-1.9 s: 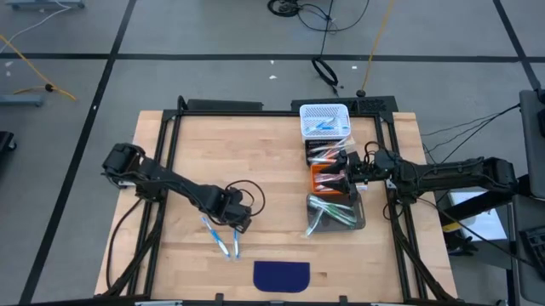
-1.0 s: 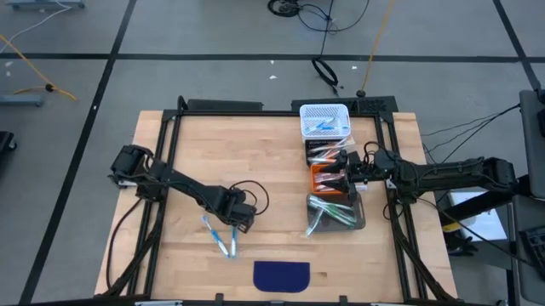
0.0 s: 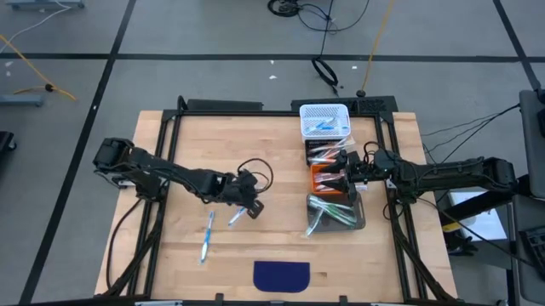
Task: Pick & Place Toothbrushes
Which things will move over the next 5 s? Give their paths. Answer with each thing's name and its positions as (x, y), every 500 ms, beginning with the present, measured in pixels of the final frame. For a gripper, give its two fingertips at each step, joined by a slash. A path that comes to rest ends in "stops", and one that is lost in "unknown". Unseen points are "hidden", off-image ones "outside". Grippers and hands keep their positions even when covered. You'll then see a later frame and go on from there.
blue and white toothbrush: (244, 208) (273, 190) (286, 176) (289, 169) (289, 169) (289, 169) (293, 164) (297, 158) (301, 153) (312, 130) (321, 113)
robot's left gripper: (256, 196)/(256, 196) (285, 183)/(285, 183) (294, 167)/(294, 167) (296, 160)/(296, 160) (296, 159)/(296, 159) (296, 159)/(296, 159) (298, 160)/(298, 160) (297, 156)/(299, 160) stops
robot's right gripper: (321, 181)/(320, 171) (319, 177)/(318, 166) (309, 176)/(308, 165) (296, 174)/(296, 163) (293, 170)/(293, 162) (293, 166)/(294, 161) (291, 165)/(291, 164) (292, 161)/(292, 160) (300, 147)/(300, 147) (312, 120)/(312, 119) (323, 104)/(323, 104)

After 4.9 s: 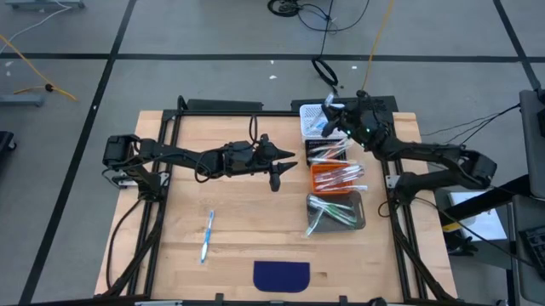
blue and white toothbrush: (321, 112) (319, 117) (318, 122) stops
blue and white toothbrush: (207, 237) (207, 237) (207, 237) (207, 237) (207, 237) (207, 237) (207, 237) (207, 237) (207, 238) (207, 237) (211, 226)
robot's left gripper: (295, 155)/(297, 162) (295, 156)/(297, 163) (294, 156)/(297, 163) (294, 156)/(296, 164) (288, 170)/(290, 177) (246, 202)/(250, 209) (220, 216)/(227, 221) (201, 222)/(208, 226) (200, 226)/(208, 228) (205, 228)/(212, 230) (217, 220)/(217, 220)
robot's right gripper: (322, 105)/(323, 105) (321, 103)/(322, 103) (316, 108)/(320, 106) (315, 106)/(323, 103) (315, 116)/(322, 110) (307, 136)/(312, 129) (305, 142)/(309, 134) stops

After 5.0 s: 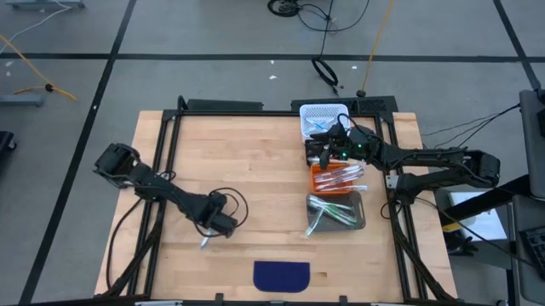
blue and white toothbrush: (211, 226) (238, 202) (267, 166) (278, 160) (290, 153) (302, 147) (303, 146) (307, 130) (323, 107) stops
robot's left gripper: (217, 220)/(217, 220) (241, 199)/(241, 199) (268, 165)/(268, 165) (295, 149)/(295, 149) (301, 149)/(301, 149) (301, 148)/(301, 148) (299, 145)/(300, 148) (292, 143)/(297, 151) stops
robot's right gripper: (305, 144)/(310, 136) (306, 145)/(310, 137) (304, 149)/(308, 140) (302, 151)/(303, 141) (302, 146)/(304, 137) (303, 143)/(303, 141) (303, 141)/(303, 141) (309, 128)/(309, 128) (326, 102)/(326, 102) stops

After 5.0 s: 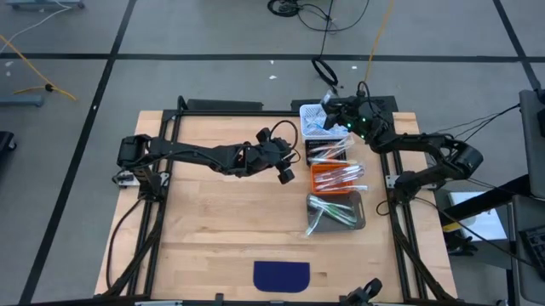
blue and white toothbrush: (320, 109) (326, 122) stops
robot's left gripper: (291, 144)/(295, 153) (290, 143)/(295, 151) (288, 139)/(293, 147) (261, 131)/(266, 138) (233, 147)/(238, 154) (217, 158)/(221, 164) stops
robot's right gripper: (322, 103)/(324, 102) (324, 100)/(331, 97) (326, 110)/(331, 106) (327, 148)/(329, 143) (333, 184)/(332, 180) (334, 187)/(334, 187) (334, 188)/(334, 187) (342, 189)/(342, 188) (347, 199)/(346, 197) stops

